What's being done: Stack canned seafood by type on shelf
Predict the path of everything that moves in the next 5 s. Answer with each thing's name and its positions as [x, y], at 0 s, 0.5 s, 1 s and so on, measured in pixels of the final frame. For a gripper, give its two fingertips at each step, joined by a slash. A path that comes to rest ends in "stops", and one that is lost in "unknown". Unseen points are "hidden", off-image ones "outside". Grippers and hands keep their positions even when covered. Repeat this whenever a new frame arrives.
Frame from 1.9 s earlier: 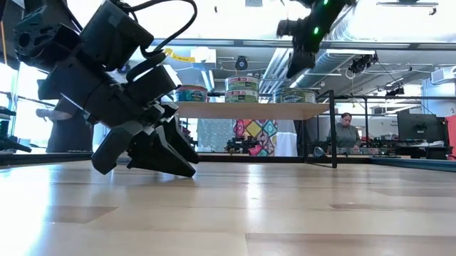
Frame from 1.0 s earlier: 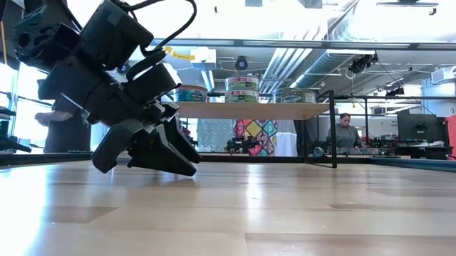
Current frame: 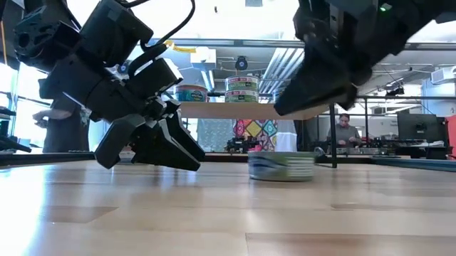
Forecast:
green-label tuna can: [281, 166] [272, 165] [252, 164] [236, 155] [228, 135] [227, 135] [227, 135] [227, 137] [240, 124] [268, 60] [281, 55]
robot's left gripper: [202, 157]/[196, 169] [202, 157]/[197, 168] [216, 139]/[206, 157] [224, 132]/[211, 154] [220, 137]/[208, 157] [216, 142]/[209, 153] [215, 141]/[208, 153] [215, 143]/[209, 154] [219, 137]/[213, 149] [239, 92]/[238, 96] [234, 100]/[232, 110]
robot's right gripper: [278, 111]/[279, 113] [247, 156]/[249, 143] [247, 159]/[248, 159] [219, 135]/[219, 135] [213, 101]/[213, 101] [210, 95]/[210, 95] [212, 84]/[216, 87] [219, 126]/[218, 115] [232, 102]/[233, 99] [266, 26]/[261, 30] [279, 19]/[269, 29]

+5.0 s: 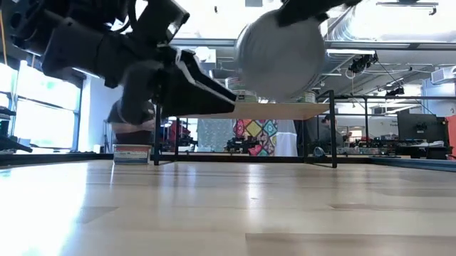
green-label tuna can: [281, 55] [304, 45] [302, 65] [298, 79] [297, 84] [297, 90] stops
blue and pink salmon can: hidden hidden hidden hidden hidden hidden hidden hidden hidden [121, 160] [143, 159]
robot's left gripper: [234, 100]/[232, 110] [227, 116]/[225, 126] [228, 117]/[225, 126] [227, 118]/[225, 127] [227, 119]/[224, 128] [226, 118]/[224, 128] [178, 56]/[171, 61] outside outside [24, 92]/[22, 92] [88, 150]/[88, 150]
robot's right gripper: [279, 19]/[269, 29] [308, 20]/[304, 19] [291, 59]/[289, 53] [291, 83]/[289, 76] [292, 83]/[290, 71] [288, 73]/[290, 64] [253, 41]/[252, 51] [197, 85]/[202, 86] [186, 97]/[191, 92] [185, 102]/[192, 101] [202, 151]/[202, 139]

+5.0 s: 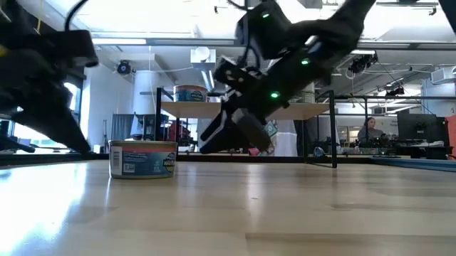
blue and pink salmon can: [143, 159] [146, 159] [149, 159] [152, 159] [154, 151] [153, 147] [162, 149] [163, 160] [177, 161] [163, 149] [164, 142]
robot's left gripper: [88, 150]/[88, 150] [126, 147]/[126, 147] [100, 134]/[100, 134] [109, 118]/[109, 118] [97, 110]/[93, 112] [131, 104]/[111, 140] [139, 121]/[125, 157] [124, 118]/[111, 153] [152, 168]/[138, 184] [151, 128]/[150, 128] [159, 110]/[159, 110]
robot's right gripper: [202, 151]/[202, 139] [191, 154]/[190, 146] [151, 141]/[152, 127] [151, 154]/[151, 153] [144, 128]/[144, 128] [141, 121]/[141, 121] [134, 109]/[134, 109] [141, 95]/[141, 95] [191, 87]/[192, 89] [214, 151]/[212, 144] [260, 188]/[256, 176]

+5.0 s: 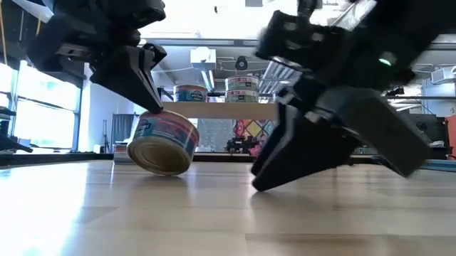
blue and pink salmon can: [164, 142] [165, 142] [166, 142] [171, 124] [180, 78] [190, 44] [200, 75] [197, 80] [190, 70] [195, 82] [193, 82]
robot's left gripper: [159, 110]/[159, 110] [163, 113]/[163, 113] [164, 112]/[164, 112] [169, 105]/[168, 105] [114, 91]/[113, 91] [129, 109]/[128, 109] [156, 95]/[156, 96] stops
robot's right gripper: [260, 188]/[256, 176] [207, 144]/[212, 134] [181, 147]/[181, 116] [170, 144]/[176, 129] [171, 45]/[179, 37] [187, 37]/[192, 31] [200, 79]/[203, 73] [195, 86]/[197, 80] [189, 71]/[191, 64] [191, 81]/[195, 74] [190, 86]/[194, 77]

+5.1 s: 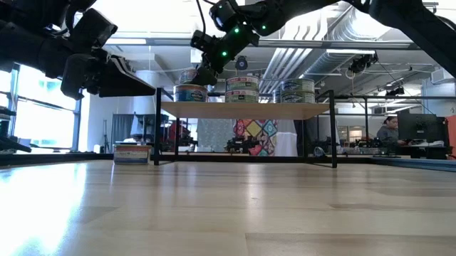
blue and pink salmon can: [133, 154] [133, 154] [133, 154] [133, 154] [133, 154] [133, 154] [128, 156] [123, 157] [120, 159] [125, 159] [133, 159]
robot's left gripper: [154, 93]/[154, 93] [154, 93]/[154, 93] [154, 93]/[154, 93] [149, 92]/[149, 92] [117, 115]/[117, 115] [131, 135]/[131, 135] [120, 156]/[120, 156] [103, 147]/[103, 147] [75, 131]/[75, 131] [101, 156]/[101, 156] [99, 141]/[99, 141]
robot's right gripper: [190, 86]/[195, 77] [192, 89]/[197, 81] [191, 86]/[198, 79] [183, 71]/[190, 65] [178, 97]/[173, 101] [214, 134]/[214, 131] [218, 106]/[220, 108] [214, 115]/[214, 120] [180, 131]/[183, 130] [162, 151]/[169, 150] [199, 172]/[199, 170]

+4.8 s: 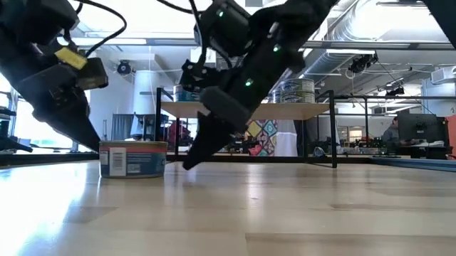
blue and pink salmon can: [133, 159] [134, 160] [136, 160] [137, 160] [137, 160] [140, 160] [151, 159] [166, 152] [168, 147] [169, 144] [164, 142]
robot's left gripper: [102, 151]/[102, 151] [61, 141]/[61, 141] [108, 152]/[108, 152] [128, 119]/[128, 119] [84, 143]/[84, 143] [102, 161]/[102, 161] [123, 153]/[123, 153] [120, 120]/[120, 120] [152, 115]/[139, 128] [160, 143]/[147, 165] [158, 151]/[151, 166]
robot's right gripper: [186, 167]/[188, 165] [189, 166]/[193, 164] [171, 152]/[174, 152] [196, 157]/[197, 156] [192, 154]/[191, 149] [162, 145]/[156, 134] [161, 159]/[161, 159] [166, 131]/[166, 131] [159, 117]/[159, 117] [157, 111]/[157, 111] [155, 107]/[156, 107]

